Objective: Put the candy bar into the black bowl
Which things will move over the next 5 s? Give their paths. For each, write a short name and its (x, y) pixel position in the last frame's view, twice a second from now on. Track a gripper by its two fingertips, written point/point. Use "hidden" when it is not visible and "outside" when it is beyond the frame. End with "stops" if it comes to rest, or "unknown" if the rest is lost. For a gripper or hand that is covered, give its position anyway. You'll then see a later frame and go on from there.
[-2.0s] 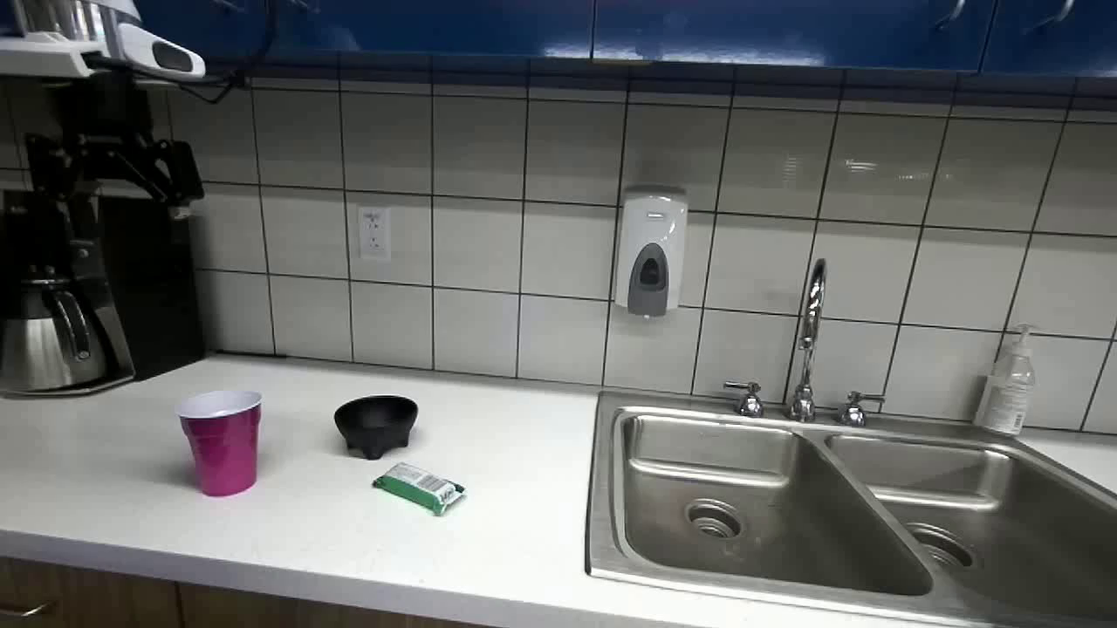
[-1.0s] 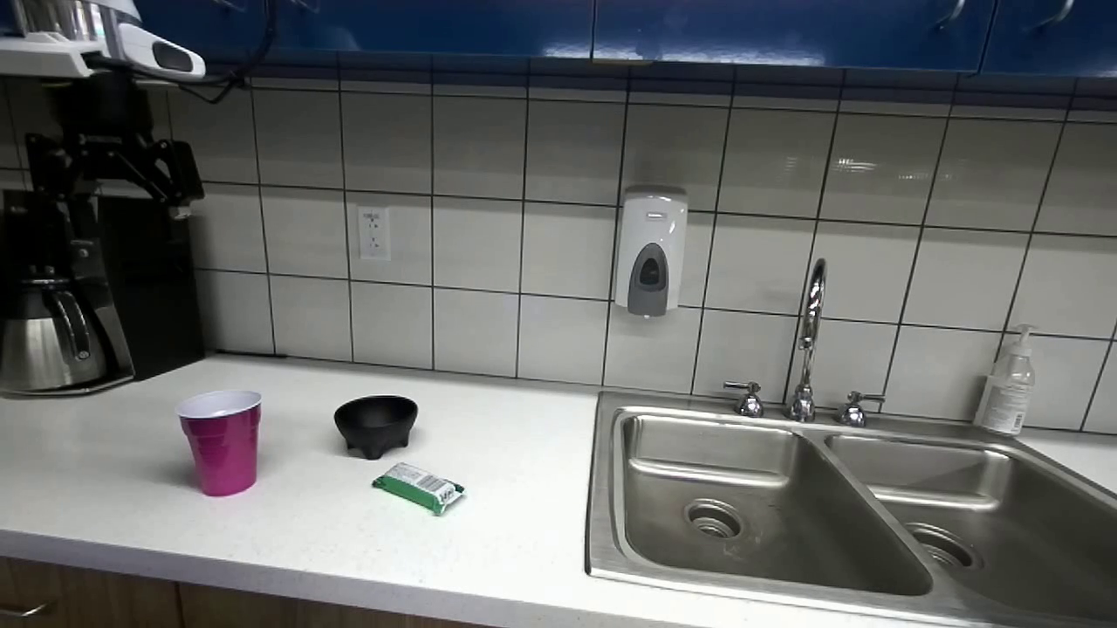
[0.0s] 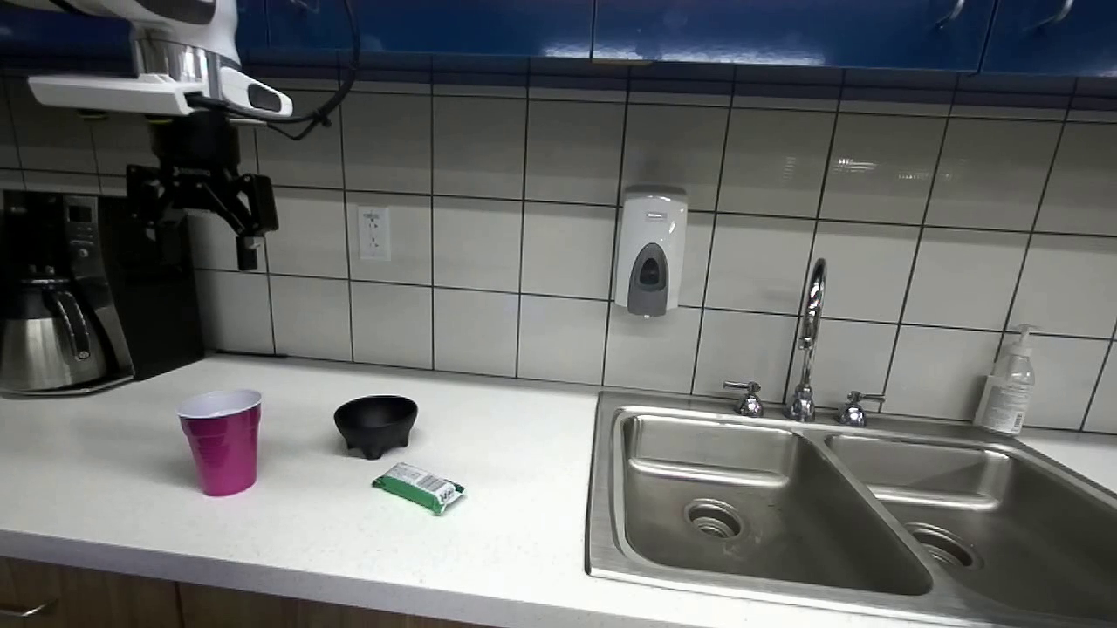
gripper: (248, 268)/(173, 262) (300, 297)/(229, 295) (334, 330)/(260, 328) (376, 349)/(297, 350) (401, 360)/(323, 367) (435, 372)/(374, 385) (453, 400)/(399, 417) (452, 411)/(398, 429) (441, 434)/(384, 452) (450, 450)/(394, 471) (450, 464)/(395, 488)

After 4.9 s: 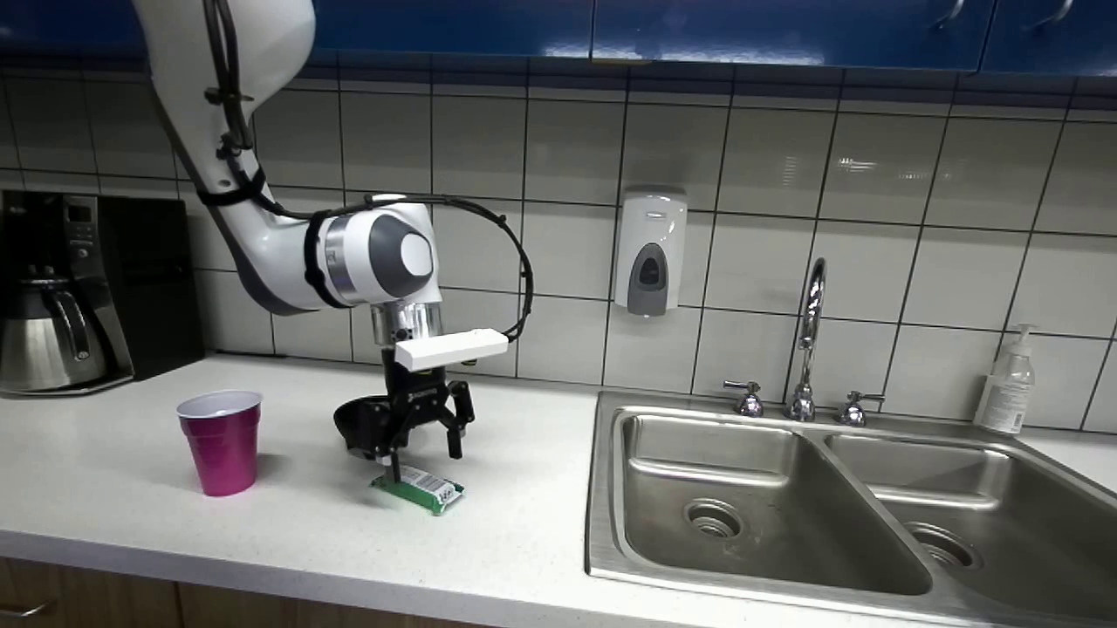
green and white candy bar: (419, 488) (419, 488) (419, 488) (419, 488) (419, 488) (419, 488) (420, 488) (421, 487) (427, 465) (434, 442) (436, 421)
gripper: (451, 459)/(397, 483) (447, 473)/(393, 497) (445, 473)/(392, 497) (445, 474)/(391, 498) (445, 474)/(391, 498) (444, 472)/(391, 497) (442, 475)/(394, 499) (433, 487)/(410, 499) (437, 486)/(414, 498) (447, 454)/(425, 466) (451, 420)/(430, 432)

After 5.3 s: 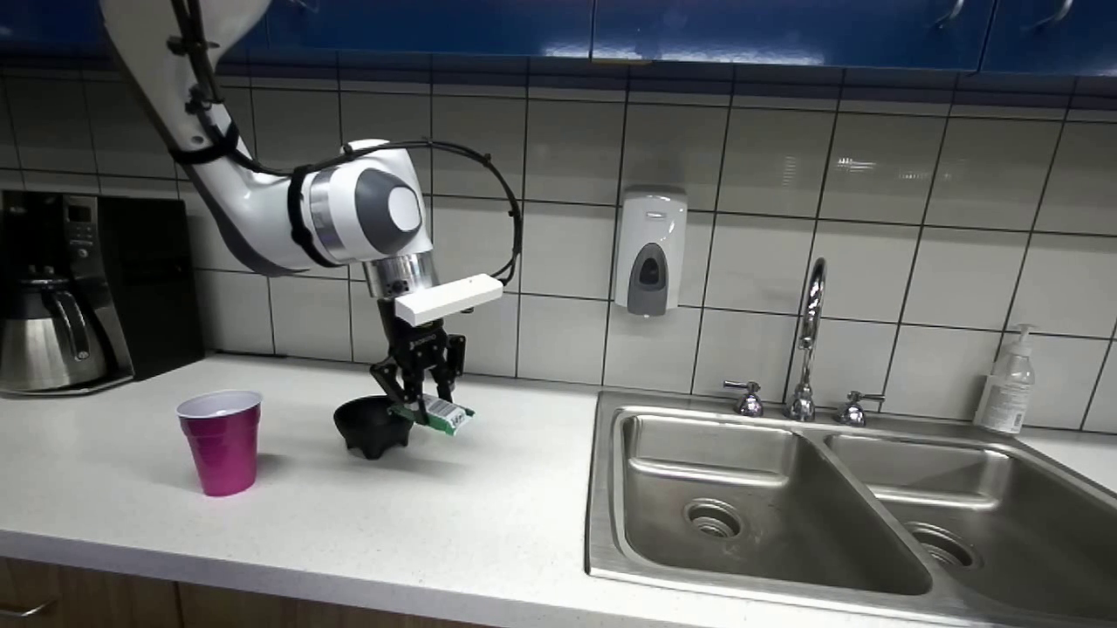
green and white candy bar: (431, 412) (411, 392) (396, 384) (386, 403) (387, 408) stops
gripper: (445, 411)/(424, 424) (426, 390)/(406, 403) (411, 381)/(391, 393) (401, 400)/(381, 411) (402, 406)/(383, 418) (404, 398)/(378, 414) (409, 390)/(364, 414) (420, 391)/(365, 411) (421, 376)/(360, 395) (402, 388)/(329, 407) (385, 391)/(305, 409)

